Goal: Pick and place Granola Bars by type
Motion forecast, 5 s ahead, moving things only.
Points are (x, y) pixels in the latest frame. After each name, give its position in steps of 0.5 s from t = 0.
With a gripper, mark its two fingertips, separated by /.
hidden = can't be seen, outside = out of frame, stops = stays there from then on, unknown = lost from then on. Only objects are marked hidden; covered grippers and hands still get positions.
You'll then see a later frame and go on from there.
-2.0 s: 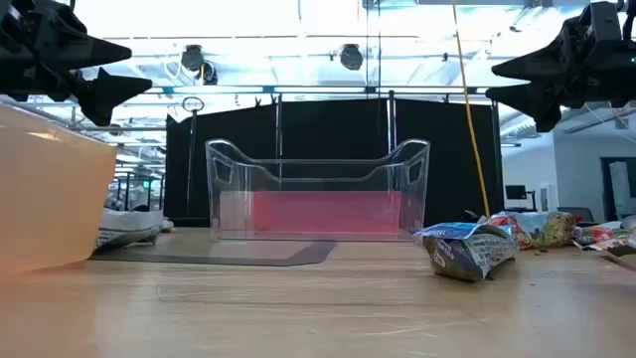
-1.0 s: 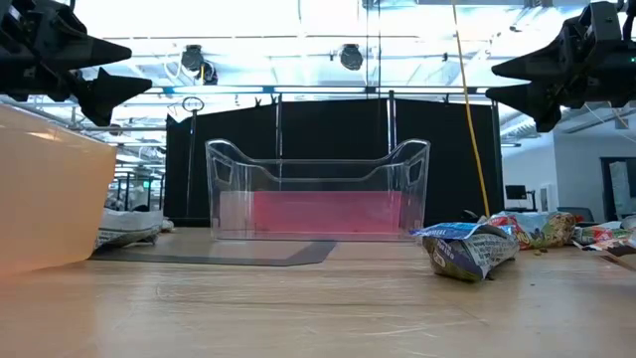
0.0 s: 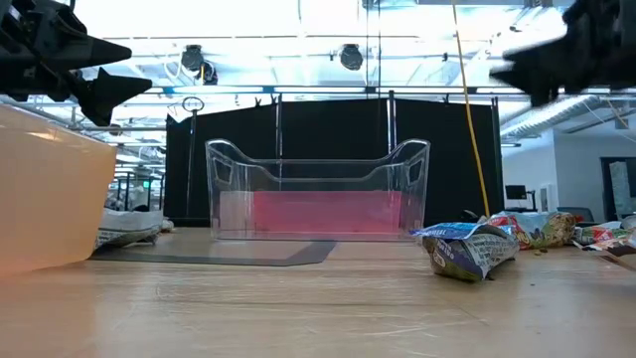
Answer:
robot's right gripper: (498, 30)/(487, 47) (464, 23)/(471, 30) outside outside (459, 5)/outside (437, 74)/(462, 72) (459, 121)/(488, 119) (480, 175)/(510, 173) (477, 196)/(506, 196) (479, 215)/(510, 214) (486, 217)/(502, 216)

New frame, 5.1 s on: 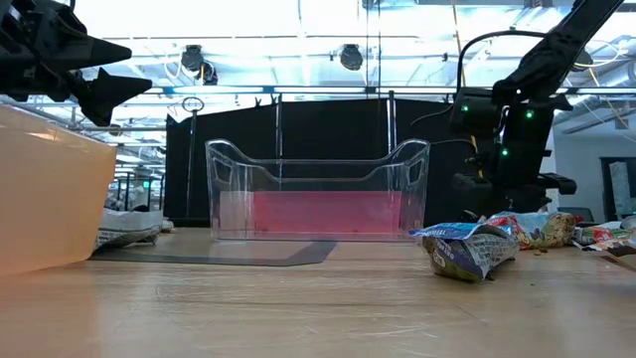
tan granola bar: (508, 228) (496, 222) (465, 171) (433, 85) (418, 35) (376, 15) (349, 33) (341, 72) (342, 98) (336, 147) (340, 180)
robot's right gripper: (489, 217)/(499, 217) (489, 206)/(491, 206) (456, 148)/(457, 148) (434, 63)/(434, 64) (418, 17)/(418, 18) (390, 13)/(390, 14) (358, 36)/(358, 37) (353, 76)/(353, 77) (349, 95)/(350, 95) (346, 147)/(346, 147) (352, 177)/(353, 177)

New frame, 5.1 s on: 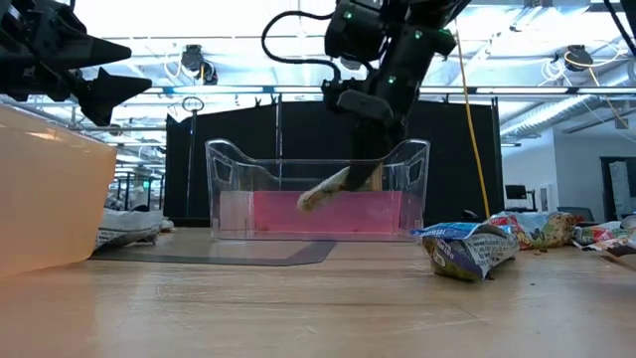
tan granola bar: (341, 186) (344, 203) (345, 212) (346, 220) stops
robot's right gripper: (355, 183)/(356, 183) (360, 198)/(360, 198) (357, 197)/(361, 197) (359, 186)/(365, 189) (375, 97)/(383, 110) (454, 12)/(452, 40) outside/(495, 1) outside/(501, 3) (603, 2)/(544, 47) outside outside

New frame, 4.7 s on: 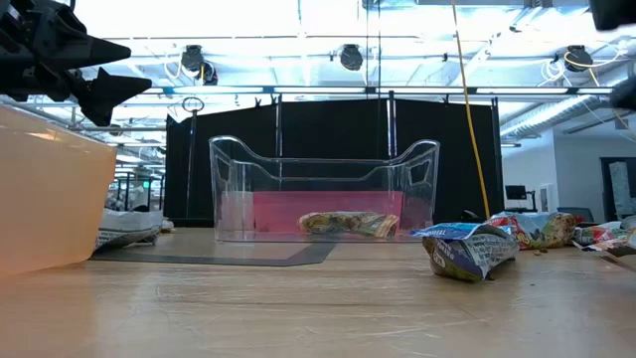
light blue granola bar: (630, 252) (630, 252) (630, 252) (621, 249) (586, 191) (523, 130) (453, 72) (392, 32) (362, 62) (332, 91) (321, 132)
blue and purple granola bar: (468, 251) (468, 251) (468, 251) (468, 251) (455, 248) stops
robot's right gripper: outside outside outside outside outside outside outside (377, 37)/(377, 37) (343, 47)/(343, 48) (328, 91)/(328, 91) (324, 135)/(324, 135)

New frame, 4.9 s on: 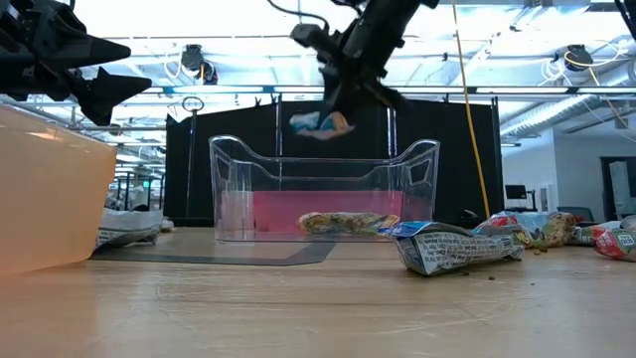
light blue granola bar: (322, 125) (318, 157) (318, 179) (317, 191) (315, 202) (314, 211) (312, 219) stops
robot's right gripper: (324, 129)/(324, 129) (324, 159)/(324, 159) (329, 178)/(329, 178) (328, 192)/(328, 192) (325, 200)/(327, 200) (318, 198)/(331, 201) (323, 126)/(333, 133) (415, 43)/(415, 55) (537, 18)/(525, 31) outside outside/(630, 57)

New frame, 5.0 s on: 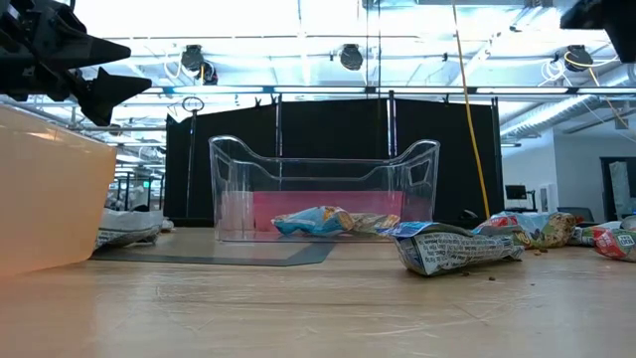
robot's right gripper: outside/(630, 57) outside/(634, 99) outside outside/(631, 171) outside outside outside outside outside outside outside

